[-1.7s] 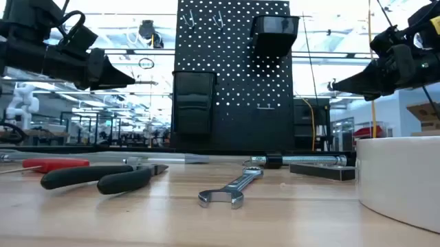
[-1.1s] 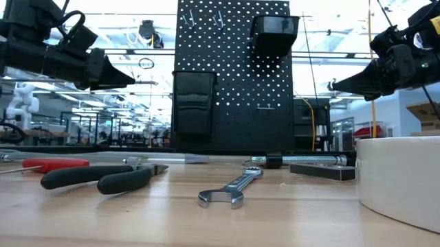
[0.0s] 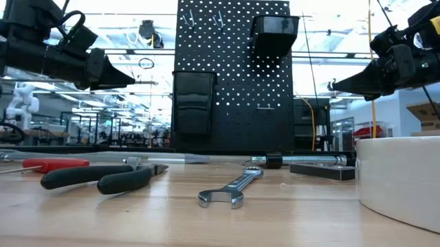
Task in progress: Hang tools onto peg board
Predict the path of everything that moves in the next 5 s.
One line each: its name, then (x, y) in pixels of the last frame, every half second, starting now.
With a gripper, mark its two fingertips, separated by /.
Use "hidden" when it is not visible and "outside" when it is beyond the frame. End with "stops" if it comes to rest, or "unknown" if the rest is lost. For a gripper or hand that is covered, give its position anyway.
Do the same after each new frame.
robot's left gripper: (127, 84)/(134, 82) (127, 84)/(134, 82) (127, 84)/(134, 82) (127, 84)/(134, 82) (131, 88)/(136, 71) (133, 87)/(136, 69) (139, 41)/(133, 20) (139, 40)/(135, 26) (134, 56)/(128, 45) (136, 50)/(127, 35) (105, 90)/(88, 78)
robot's right gripper: (333, 88)/(333, 88) (333, 88)/(333, 88) (333, 88)/(333, 88) (332, 87)/(332, 87) (331, 77)/(331, 77) (330, 69)/(330, 69) (330, 19)/(327, 32) (314, 6)/(309, 24) (307, 36)/(303, 55) (294, 45)/(288, 63) (293, 46)/(287, 64)

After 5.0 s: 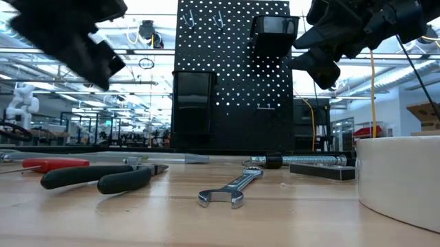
red T-handle hex key: (48, 166) (48, 166) (48, 166) (48, 166) (50, 165) (61, 161) (106, 119) (164, 63) (172, 49) (175, 42) (177, 35)
robot's left gripper: (105, 90)/(88, 78) (82, 119)/(60, 114) (66, 135)/(42, 135) (58, 161)/(30, 165) (64, 170)/(35, 176) (58, 171)/(44, 174) (112, 114)/(102, 117) (163, 56)/(160, 62) (161, 31)/(160, 36) outside (165, 16)/(165, 19)

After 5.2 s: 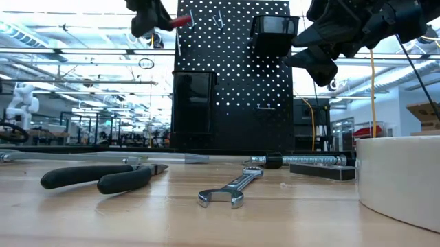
red T-handle hex key: (178, 32) (185, 41) (186, 44) (186, 49) (182, 73) (179, 86) hidden hidden hidden hidden hidden
robot's left gripper: (171, 23)/(171, 27) (177, 28)/(177, 33) (178, 32)/(178, 37) (181, 33)/(180, 38) (182, 32)/(181, 42) (181, 32)/(181, 42) (173, 38)/(173, 45) (178, 27)/(176, 27) (167, 26)/(159, 19) (168, 39)/(161, 33) (162, 31)/(156, 26)
robot's right gripper: (291, 44)/(285, 62) (291, 45)/(285, 62) (292, 46)/(286, 63) (292, 46)/(286, 63) (292, 46)/(286, 63) (292, 46)/(286, 63) (294, 52)/(288, 68) (301, 66)/(296, 81) (301, 65)/(296, 81) (296, 66)/(297, 85) (289, 67)/(295, 85)

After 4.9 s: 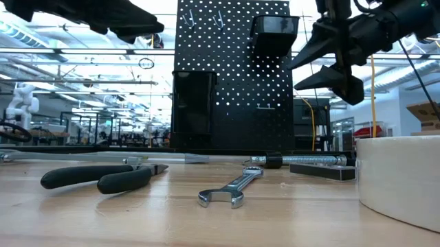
robot's left gripper: (163, 29)/(157, 23) (171, 24)/(166, 18) (172, 27)/(168, 22) (170, 33)/(166, 29) (170, 34)/(165, 29) (170, 35)/(165, 30) (168, 39)/(164, 35) (168, 39)/(164, 35) (169, 36)/(164, 33) (169, 38)/(164, 35) (167, 47)/(162, 43)
robot's right gripper: (288, 68)/(294, 86) (302, 79)/(307, 96) (299, 71)/(305, 91) (298, 36)/(306, 53) (332, 65)/(343, 74) (338, 83)/(351, 90) (380, 113)/(396, 113) (425, 123)/(438, 120) (418, 135)/(434, 136) (410, 153)/(432, 156) (425, 170)/outside

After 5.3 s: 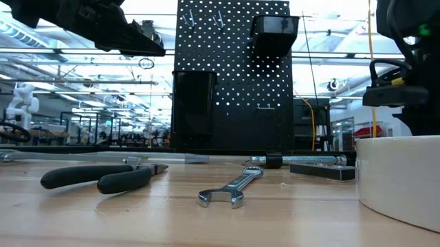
slim silver metal tool: hidden hidden hidden hidden (346, 84) (265, 28) (215, 3) (207, 6) (199, 9) (194, 13) (193, 21)
robot's left gripper: (164, 53)/(159, 50) (164, 54)/(159, 50) (164, 53)/(159, 50) (168, 44)/(164, 39) (170, 32)/(166, 26) (173, 8)/outside outside outside outside outside outside
robot's right gripper: (430, 170)/(436, 171) (424, 178)/(432, 178) (431, 179)/(432, 179) (418, 150)/(419, 150) (329, 81)/(330, 82) (251, 13)/(252, 14) outside outside outside outside outside/(195, 6)

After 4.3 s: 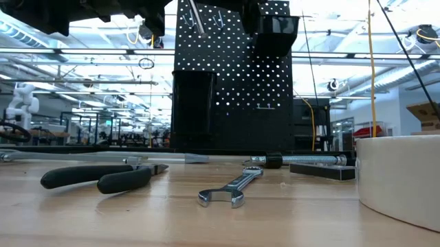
slim silver metal tool: (195, 10) (193, 18) (192, 26) (190, 26) (189, 30) (190, 56) (190, 62) (188, 73) (188, 82) hidden hidden
robot's left gripper: outside outside outside outside (188, 27)/(188, 27) (191, 51)/(191, 51) (191, 53)/(192, 52) (189, 58)/(190, 57) (188, 60)/(190, 59) (182, 64)/(191, 59) (183, 54)/(191, 45)
robot's right gripper: outside outside/(191, 3) outside/(215, 8) (270, 55)/(271, 62) (267, 57)/(270, 61) stops

